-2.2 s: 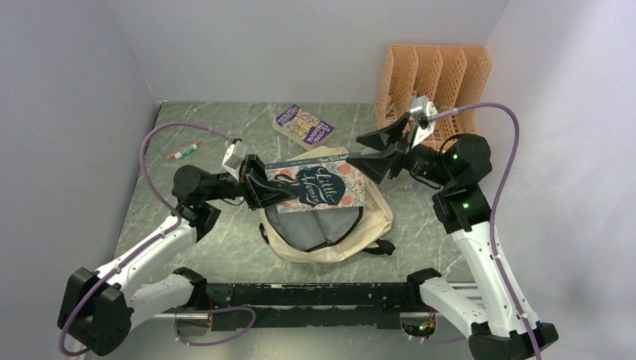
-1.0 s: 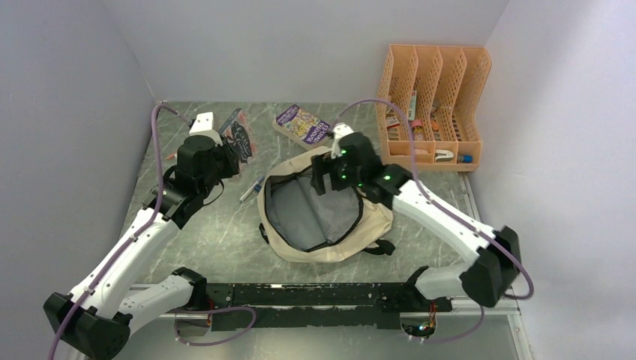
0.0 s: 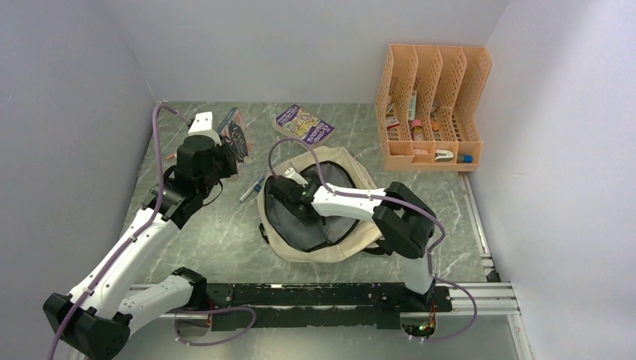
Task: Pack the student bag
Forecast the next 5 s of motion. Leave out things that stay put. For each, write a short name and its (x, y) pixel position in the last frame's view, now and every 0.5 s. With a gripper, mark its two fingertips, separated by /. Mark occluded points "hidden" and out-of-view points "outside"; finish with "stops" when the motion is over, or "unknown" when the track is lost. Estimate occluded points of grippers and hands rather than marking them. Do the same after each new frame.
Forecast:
floral Little Women book: (232, 140) (232, 140) (243, 144) (275, 154) (286, 167) (295, 178) (308, 175) (322, 178) (331, 182) stops
beige backpack with grey lining: (325, 205) (324, 203) (323, 201) (325, 197) (322, 195) (319, 193) (317, 192) stops
robot's left gripper: (228, 155)/(234, 154) (228, 155)/(234, 154) (238, 155)/(244, 155) (262, 161)/(267, 160) (270, 173)/(275, 172) (282, 181)/(286, 179) (300, 180)/(303, 178) (317, 183)/(320, 181) (325, 190)/(328, 188) (320, 189)/(334, 183) (307, 188)/(326, 184)
robot's right gripper: (313, 213)/(331, 195) (320, 205)/(326, 199) (326, 188)/(326, 188) (332, 176)/(332, 176) (331, 170)/(331, 170) (327, 169)/(327, 169) (325, 169)/(325, 169) stops

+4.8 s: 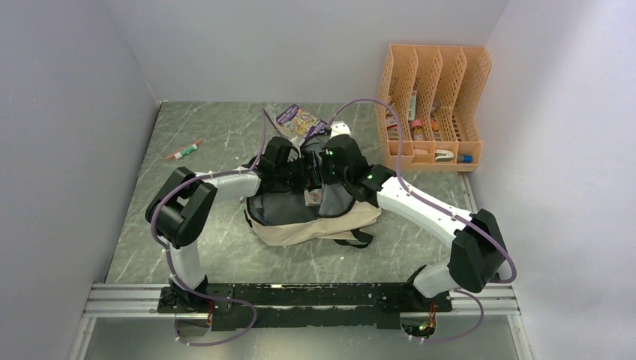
purple paperback book: (303, 126) (303, 126) (303, 126) (303, 126) (303, 126) (303, 126) (303, 126) (297, 126) (290, 126) (281, 128) (282, 128)
robot's left gripper: (314, 190)/(332, 184) (297, 185)/(318, 182) (264, 170)/(286, 168) (245, 165)/(268, 161) (241, 165)/(266, 162) (241, 171)/(267, 168) (241, 172)/(267, 169) (241, 166)/(266, 160) (258, 145)/(281, 137) (247, 140)/(269, 130) (259, 143)/(276, 137)
robot's right gripper: (321, 169)/(321, 169) (320, 171)/(320, 171) (317, 179)/(317, 179) (298, 212)/(311, 205) (288, 152)/(305, 146) (311, 118)/(328, 117) (318, 122)/(333, 123) (316, 128)/(329, 128) (305, 136)/(314, 135) (294, 143)/(306, 140) (296, 134)/(309, 135)

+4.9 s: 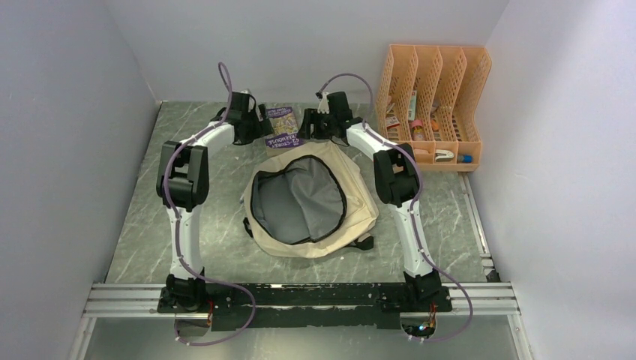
robot's left gripper: (255, 139)/(275, 133) (268, 142)/(274, 140) (270, 141)/(270, 141) (270, 141)/(270, 141) (270, 141)/(270, 141) (270, 141)/(270, 141) (271, 141)/(271, 141) (271, 141)/(271, 141) (273, 139)/(273, 139) (271, 143)/(284, 141) (278, 143)/(280, 143)
robot's right gripper: (297, 136)/(310, 136) (295, 131)/(308, 133) (293, 128)/(306, 134) (291, 128)/(300, 135) (294, 126)/(298, 132) (295, 130)/(299, 136) (293, 132)/(299, 137) (291, 128)/(296, 133) (293, 140)/(302, 144) (293, 141)/(303, 145) (295, 141)/(308, 146)

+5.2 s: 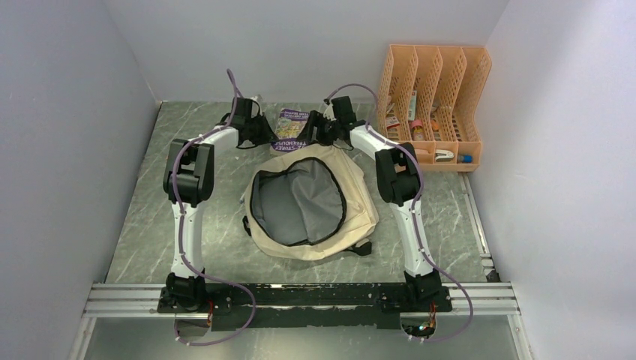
purple paperback book: (291, 131) (292, 131) (292, 131) (293, 131) (294, 121) (306, 88) (322, 88) (333, 123) (340, 161) (327, 182) (315, 182)
robot's left gripper: (279, 144)/(280, 144) (278, 144)/(278, 144) (278, 144)/(279, 144) (279, 144)/(280, 144) (278, 146)/(285, 144) (259, 134)/(278, 129) (260, 125)/(275, 124) (275, 117)/(287, 132) (280, 134)/(289, 167) (284, 140)/(290, 174) (292, 150)/(294, 186)
robot's right gripper: (297, 141)/(309, 146) (299, 139)/(313, 146) (296, 137)/(303, 145) (294, 138)/(298, 144) (294, 137)/(296, 138) (308, 89)/(312, 90) (324, 103)/(327, 102) (340, 129)/(344, 127) (353, 176)/(356, 172) (340, 194)/(342, 188) (332, 188)/(334, 182)

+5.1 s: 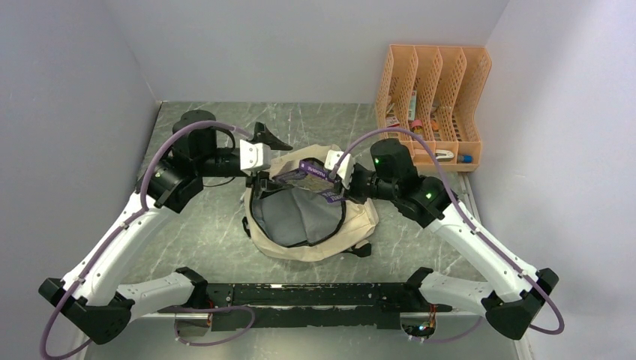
purple paperback book: (313, 182) (312, 181) (311, 181) (311, 182) (312, 182) (314, 184) (316, 183) (286, 147) (240, 137) (226, 137) (222, 136)
robot's left gripper: (293, 151)/(295, 186) (299, 156)/(299, 189) (301, 165)/(300, 189) (304, 173)/(303, 191) (304, 180)/(304, 187) (307, 182)/(307, 189) (305, 178)/(306, 184) (277, 143)/(282, 145) (233, 143)/(239, 141) (220, 143)/(226, 141) (218, 143)/(224, 141)
robot's right gripper: (331, 188)/(333, 182) (329, 190)/(330, 184) (330, 188)/(331, 181) (327, 188)/(328, 181) (329, 189)/(330, 182) (331, 192)/(333, 181) (337, 190)/(344, 169) (341, 159)/(356, 150) (313, 178)/(329, 172) (290, 207)/(306, 195) (296, 208)/(309, 197)

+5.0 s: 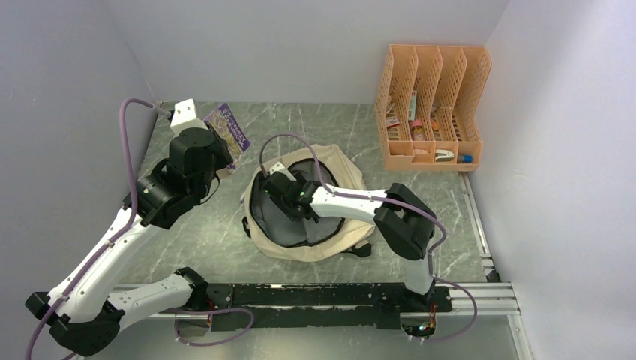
purple paperback book: (222, 136) (235, 147) (256, 163) (273, 176) (281, 180) (291, 180) (300, 180) (309, 181) (314, 181) (315, 182) (313, 186)
robot's left gripper: (218, 143)/(225, 141) (223, 147)/(230, 146) (249, 171)/(255, 170) (262, 179)/(267, 177) (273, 180)/(277, 178) (287, 181)/(291, 180) (298, 177)/(301, 175) (310, 181)/(313, 179) (317, 180)/(320, 178) (309, 182)/(320, 178) (294, 183)/(313, 178)
robot's right gripper: (295, 208)/(309, 197) (304, 196)/(304, 196) (314, 179)/(314, 179) (312, 178)/(312, 178) (309, 175)/(309, 175) stops

